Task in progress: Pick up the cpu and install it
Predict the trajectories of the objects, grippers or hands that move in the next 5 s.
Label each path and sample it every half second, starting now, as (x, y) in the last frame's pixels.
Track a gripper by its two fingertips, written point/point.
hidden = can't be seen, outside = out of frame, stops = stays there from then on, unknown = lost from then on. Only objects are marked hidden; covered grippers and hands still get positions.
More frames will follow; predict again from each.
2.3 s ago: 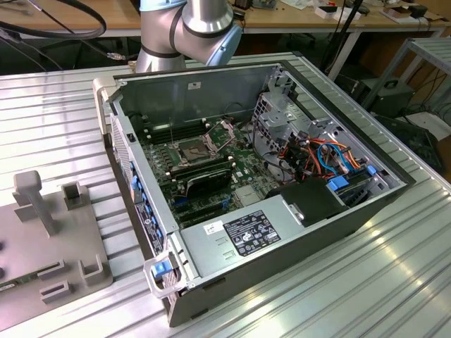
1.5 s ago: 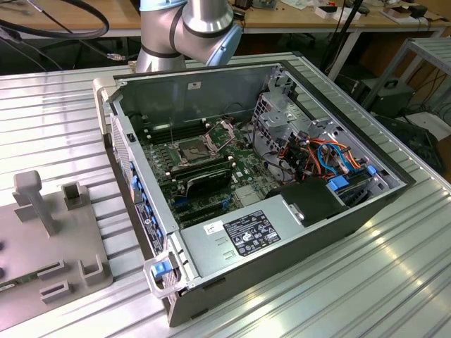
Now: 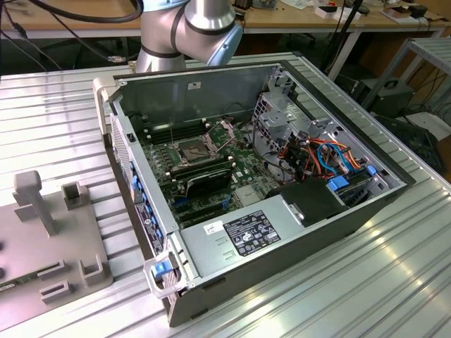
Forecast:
gripper: outside outside outside outside outside outside outside outside outside outside (7, 172)/outside

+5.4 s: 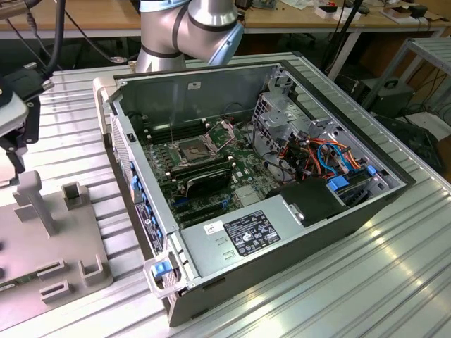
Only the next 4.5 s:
silver square CPU: (1, 172) (6, 170) (13, 168) (25, 166) (36, 164) (47, 162) (56, 160) (65, 158) (75, 156) (85, 153)
gripper: (18, 170)/outside (27, 168)/outside (35, 166)/outside (47, 163)/(3, 174) (59, 161)/(17, 171) (69, 158)/(28, 169) (79, 156)/(39, 167) (87, 155)/(48, 164) (96, 153)/(57, 162) (104, 151)/(66, 160)

